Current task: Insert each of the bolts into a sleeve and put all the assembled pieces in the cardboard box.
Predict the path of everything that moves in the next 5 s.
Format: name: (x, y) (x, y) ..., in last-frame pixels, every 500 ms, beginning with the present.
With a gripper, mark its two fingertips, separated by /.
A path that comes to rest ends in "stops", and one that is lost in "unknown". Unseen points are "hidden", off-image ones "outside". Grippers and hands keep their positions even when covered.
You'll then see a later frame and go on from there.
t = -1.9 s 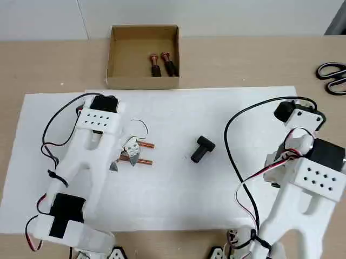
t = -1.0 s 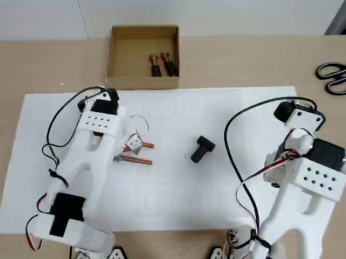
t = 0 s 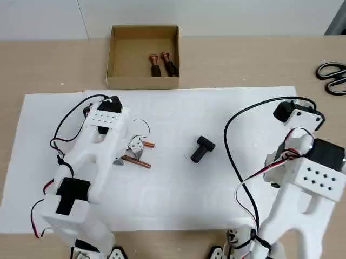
copper bolt: (134, 161) (125, 164) (118, 168) (116, 154) (127, 142) (110, 126) (102, 117) (103, 119) (121, 127) (139, 131) (150, 134)
black sleeve: (277, 181) (277, 181) (277, 181) (277, 181) hidden (243, 153) (225, 154) (211, 156) (193, 157) (178, 162) (175, 168)
left gripper: (123, 165)/(138, 160) (118, 164)/(127, 161) (113, 166)/(118, 164) (111, 150)/(116, 148) (120, 134)/(126, 132) (104, 114)/(113, 113) (93, 106)/(104, 102) (91, 109)/(102, 104) (109, 118)/(121, 113) (125, 122)/(139, 117) (136, 125)/(150, 120)
right gripper: (271, 179)/(282, 183) (271, 179)/(282, 183) (271, 179)/(282, 183) (271, 179)/(282, 183) (265, 172)/(276, 175) (242, 157)/(254, 158) (217, 154)/(231, 151) (201, 153)/(216, 150) (182, 156)/(198, 151) (167, 164)/(183, 157) (164, 171)/(181, 163)

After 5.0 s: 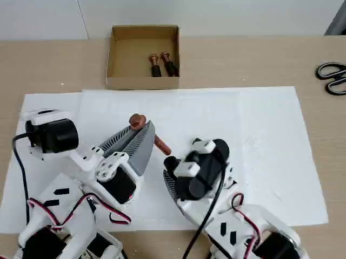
copper bolt: (150, 134) (156, 143) (157, 144) (159, 144) (169, 156) (175, 168) (177, 170) (179, 168) (185, 166) (191, 165) (197, 163)
black sleeve: (175, 168) (175, 170) (181, 166) (179, 170) (180, 172) (180, 174) (179, 173) (180, 171) (186, 169) (193, 167) (198, 166)
left gripper: (136, 125)/(150, 120) (142, 131)/(156, 128) (143, 133)/(157, 129) (145, 132)/(159, 129) (156, 144)/(170, 143) (164, 155)/(178, 157) (164, 156)/(183, 168) (155, 146)/(176, 162) (132, 120)/(149, 130) (110, 95)/(122, 99) (97, 88)/(106, 87)
right gripper: (164, 171)/(181, 163) (165, 172)/(181, 165) (171, 167)/(187, 161) (168, 172)/(184, 165) (169, 175)/(185, 167) (171, 177)/(186, 169) (171, 176)/(185, 168) (173, 174)/(187, 167) (178, 172)/(193, 165) (184, 170)/(199, 163) (189, 167)/(204, 162)

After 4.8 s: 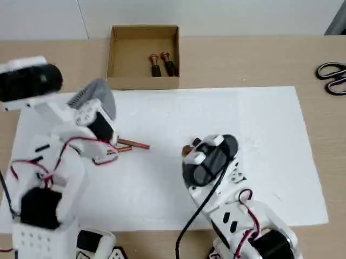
copper bolt: (195, 163) (200, 162) (201, 143) (189, 108) (173, 75) (165, 51) (162, 55) (145, 68) (139, 72) (136, 73) (135, 74)
black sleeve: (196, 166) (201, 165) (201, 145) (190, 110) hidden (165, 47) (162, 56) (147, 71) (142, 75) stops
left gripper: (96, 79)/(105, 80) (98, 100)/(108, 98) (94, 105)/(103, 102) (90, 103)/(98, 100) (91, 105)/(99, 102) (91, 106)/(99, 104) (91, 106)/(99, 104) (91, 106)/(99, 104) (88, 106)/(97, 103) (84, 105)/(93, 102) (82, 114)/(91, 111)
right gripper: (187, 168)/(202, 162) (191, 166)/(207, 161) (192, 146)/(207, 143) (182, 111)/(195, 108) (167, 77)/(179, 74) (159, 53)/(171, 50) (156, 57)/(168, 54) (154, 60)/(170, 54) (163, 61)/(179, 55) (174, 62)/(190, 58) (200, 58)/(216, 56)

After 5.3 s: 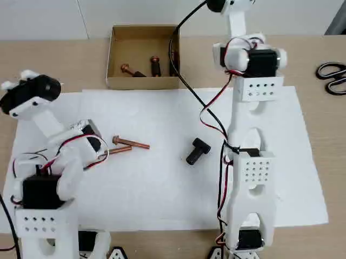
left gripper: (81, 122)/(90, 119) (83, 127)/(93, 124) (91, 135)/(100, 133) (93, 137)/(102, 134) (97, 142)/(105, 140) stops
right gripper: (222, 53)/(238, 53) (219, 55)/(235, 52) (214, 59)/(230, 59) (213, 106)/(229, 105) (210, 133)/(226, 132) (201, 144)/(215, 147) (196, 141)/(209, 149) (196, 140)/(208, 145) (196, 144)/(207, 141) stops

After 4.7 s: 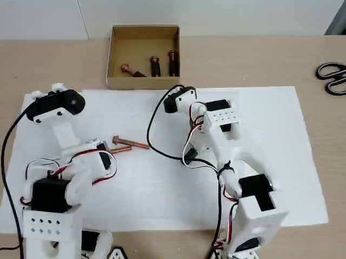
black sleeve: hidden hidden (202, 140) (213, 133) (232, 126) (239, 142) (247, 152) (255, 154) (255, 157) stops
left gripper: (98, 144)/(106, 141) (98, 144)/(106, 141) (98, 144)/(106, 141) (96, 141)/(104, 138) (92, 134)/(101, 131) (94, 140)/(101, 138) (99, 149)/(105, 147) (106, 155)/(112, 154) (112, 150)/(123, 147) (118, 146)/(131, 142) (122, 146)/(132, 142)
right gripper: (197, 148)/(205, 141) (197, 146)/(206, 139) (198, 143)/(206, 136) (208, 135)/(217, 129) (226, 125)/(238, 122) (233, 141)/(245, 139) (241, 151)/(253, 150) (249, 152)/(261, 153) (249, 155)/(261, 155) stops

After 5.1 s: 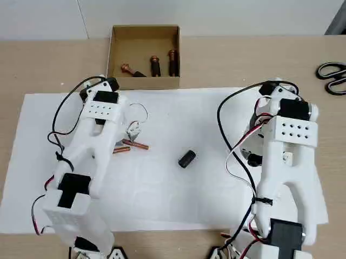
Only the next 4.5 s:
copper bolt: (130, 142) (130, 142) (132, 146) (133, 149) (134, 151) (135, 151) (134, 143) (133, 133) (130, 119) (123, 103)
copper bolt: (111, 152) (111, 152) (113, 157) (115, 163) (116, 165) stops
left gripper: (122, 146)/(132, 142) (122, 140)/(133, 136) (123, 145)/(133, 141) (125, 149)/(134, 146) (127, 150)/(134, 148) (128, 149)/(135, 147) (128, 140)/(135, 139) (127, 130)/(134, 128) (123, 114)/(131, 112) (116, 94)/(124, 92)
right gripper: (249, 157)/(261, 158) (249, 157)/(261, 158) (249, 157)/(261, 158) (249, 157)/(261, 158) (249, 157)/(261, 158) (249, 157)/(261, 158) (249, 155)/(261, 155) (250, 152)/(262, 153) (245, 143)/(257, 144) (228, 132)/(240, 134)

